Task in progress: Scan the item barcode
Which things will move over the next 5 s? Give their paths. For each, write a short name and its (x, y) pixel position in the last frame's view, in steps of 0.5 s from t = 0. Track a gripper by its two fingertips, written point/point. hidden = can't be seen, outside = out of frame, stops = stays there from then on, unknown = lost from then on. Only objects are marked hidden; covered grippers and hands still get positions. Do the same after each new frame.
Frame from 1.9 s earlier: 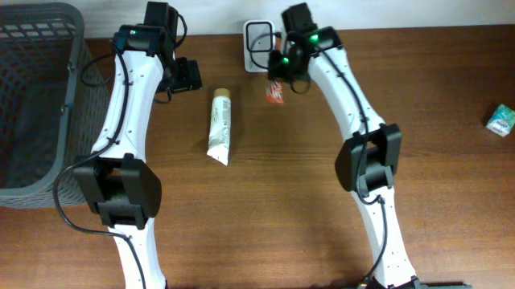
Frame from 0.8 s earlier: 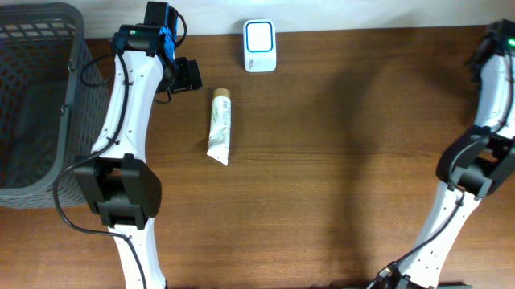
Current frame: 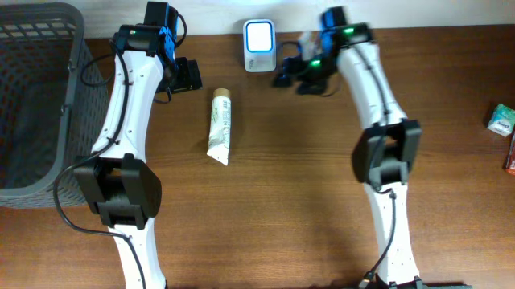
white tube with gold cap: (220, 126) (253, 125) (286, 123) (298, 123) (299, 124) (300, 124) (300, 124) (301, 127) (304, 133) (307, 137) (296, 110)
robot's right gripper: (267, 86)/(289, 91) (217, 121)/(237, 124) (284, 125)/(303, 125) (281, 120)/(302, 111) (297, 125)/(309, 120) (294, 111)/(304, 112) (277, 113)/(303, 104) (294, 110)/(295, 110) (317, 110)/(334, 114) (292, 138)/(321, 134) (293, 81)/(294, 81)

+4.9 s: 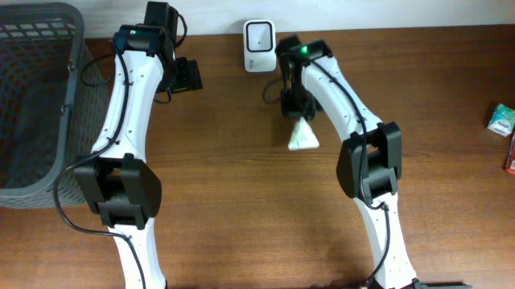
white tube with gold cap: (302, 120) (271, 67) (389, 81) (495, 119) (509, 154) hidden (509, 154) stops
robot's right gripper: (300, 117)/(301, 117) (266, 24)/(267, 24) (392, 57)/(392, 57) (503, 116)/outside (489, 56)/outside (371, 140)/(428, 138) (355, 162)/(405, 152) (354, 178)/(397, 167) (357, 175)/(399, 166) (370, 173)/(411, 173) (370, 173)/(411, 173)

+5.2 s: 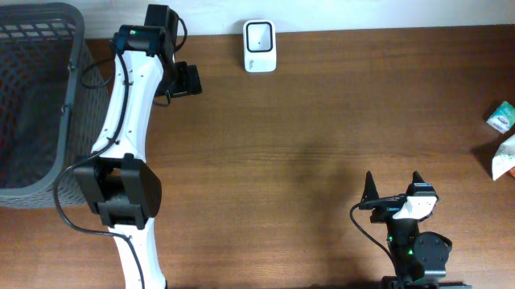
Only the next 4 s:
robot's left gripper: (152, 98)/(191, 89) (176, 124)/(218, 132) (150, 180)/(194, 186) (133, 185)/(179, 187) (131, 187)/(175, 186) stops

